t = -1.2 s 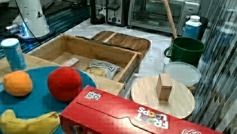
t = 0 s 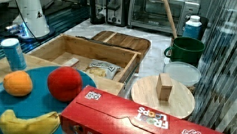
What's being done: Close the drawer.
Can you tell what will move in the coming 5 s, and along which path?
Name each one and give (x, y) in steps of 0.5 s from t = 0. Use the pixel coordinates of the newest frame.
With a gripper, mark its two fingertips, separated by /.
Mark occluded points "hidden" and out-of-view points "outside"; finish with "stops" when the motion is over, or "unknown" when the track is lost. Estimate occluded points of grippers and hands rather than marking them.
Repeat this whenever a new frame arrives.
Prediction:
wooden drawer with black handle: (87, 61) (87, 61) (87, 61) (87, 61) (87, 61) (86, 63) (79, 69) (70, 76) (61, 84) (54, 90) (54, 90)
white snack bag: (102, 70) (102, 70) (102, 70) (102, 70) (102, 70) (101, 71) (94, 77) hidden hidden hidden hidden
black robot gripper: outside outside outside outside outside (108, 46)/(109, 47) (102, 51)/(104, 52) (96, 58)/(98, 58) (90, 65)/(92, 66) (85, 71)/(87, 72) (85, 71)/(87, 72)

